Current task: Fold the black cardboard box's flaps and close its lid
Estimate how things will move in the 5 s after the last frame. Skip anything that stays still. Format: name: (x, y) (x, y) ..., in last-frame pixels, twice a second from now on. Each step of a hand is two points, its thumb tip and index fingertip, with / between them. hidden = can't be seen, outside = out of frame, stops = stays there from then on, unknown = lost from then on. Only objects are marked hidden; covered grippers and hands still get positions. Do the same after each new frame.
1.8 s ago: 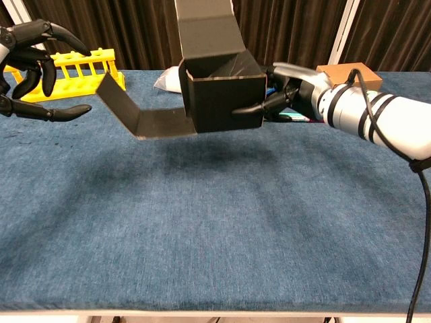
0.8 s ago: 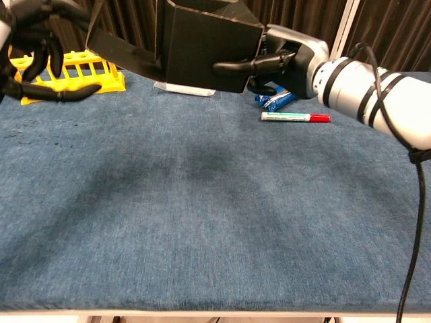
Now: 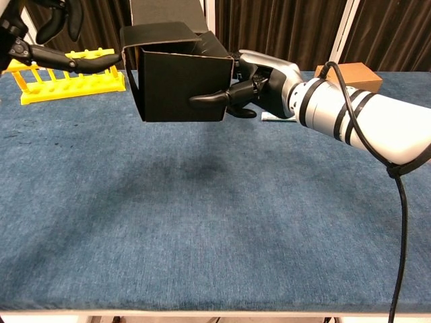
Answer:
black cardboard box: (178, 64) (175, 69) (168, 77) (178, 92) (186, 106) (189, 111) (192, 112) (192, 112) (188, 110) (185, 110) (177, 114)
left robot hand: (122, 57)/(116, 0) (130, 89)/(139, 31) (134, 114)/(142, 71) (140, 141)/(150, 103) (146, 164)/(157, 129) (149, 173)/(163, 137) (151, 179)/(166, 144) (150, 178)/(170, 143) (151, 177)/(173, 145) (154, 174)/(177, 150) (156, 165)/(167, 148)
right robot hand: (189, 101)/(207, 58) (187, 106)/(203, 63) (185, 114)/(199, 66) (197, 132)/(206, 85) (208, 148)/(213, 102) (219, 161)/(220, 110) (233, 176)/(224, 113) (243, 179)/(225, 112) (253, 176)/(227, 111) (259, 172)/(228, 108) (255, 169)/(227, 104)

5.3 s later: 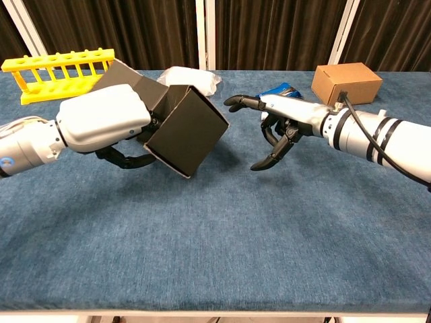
black cardboard box: (165, 120) (156, 116) (183, 125) (183, 119) (183, 123) (182, 123) (181, 118) (181, 113) (183, 119) (186, 122) (192, 122)
left robot hand: (156, 157)/(147, 142) (143, 159)/(137, 145) (142, 157)/(166, 147) (120, 150)/(150, 111) (92, 133)/(113, 73) (77, 128)/(92, 64) (91, 143)/(105, 77) (118, 161)/(133, 95) (143, 167)/(159, 106) (141, 176)/(158, 114) (155, 170)/(167, 114)
right robot hand: (251, 168)/(224, 103) (256, 169)/(228, 101) (263, 172)/(236, 104) (254, 176)/(235, 110) (222, 178)/(216, 112) (207, 169)/(207, 106) (223, 150)/(216, 86) (245, 127)/(228, 60) (252, 112)/(240, 47) (255, 116)/(242, 51) (256, 119)/(244, 54)

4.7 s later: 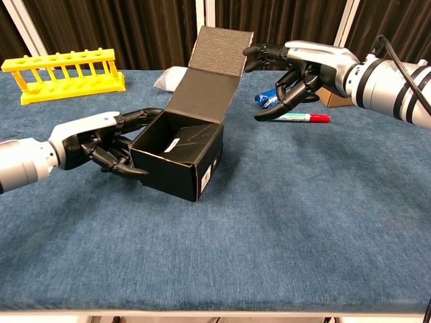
black cardboard box: (191, 121) (192, 122) (162, 97) (154, 89) (163, 86) (167, 87) (170, 86) (172, 86) (171, 86) (172, 86) (172, 94)
left robot hand: (148, 174)/(166, 112) (159, 167)/(168, 115) (135, 136)/(135, 94) (126, 124)/(126, 84) (133, 116)/(133, 75) (135, 116)/(136, 73) (136, 114)/(138, 70) (137, 108)/(139, 69) (136, 113)/(138, 70) (139, 119)/(138, 73) (145, 135)/(142, 88)
right robot hand: (255, 118)/(242, 52) (257, 119)/(245, 55) (290, 111)/(274, 42) (282, 92)/(251, 36) (244, 96)/(201, 53) (229, 109)/(190, 74) (224, 123)/(189, 89) (217, 128)/(188, 95) (212, 119)/(191, 97) (228, 131)/(180, 78) (253, 131)/(202, 54)

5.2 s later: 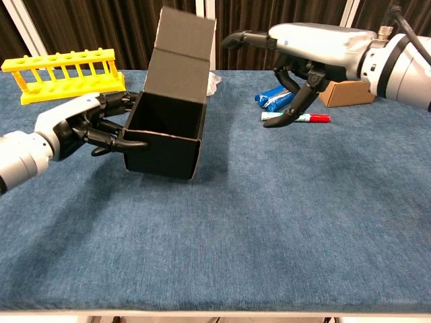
black cardboard box: (172, 100) (165, 83) (166, 75) (189, 84) (179, 123) (158, 143) (155, 147) (158, 152) (170, 145) (174, 140) (172, 138)
left robot hand: (148, 145)/(144, 97) (141, 128)/(135, 77) (140, 115)/(131, 55) (156, 133)/(154, 67) (155, 145)/(150, 87) (145, 164)/(148, 101) (117, 175)/(125, 106) (76, 176)/(88, 106) (75, 172)/(90, 102) (77, 166)/(92, 94) (51, 159)/(65, 78)
right robot hand: (263, 125)/(222, 45) (277, 117)/(258, 60) (246, 68)/(236, 32) (217, 54)/(205, 3) (176, 81)/(163, 25) (171, 97)/(163, 42) (160, 116)/(150, 59) (150, 148)/(135, 86) (170, 154)/(151, 109) (173, 146)/(170, 127) (204, 103)/(191, 79)

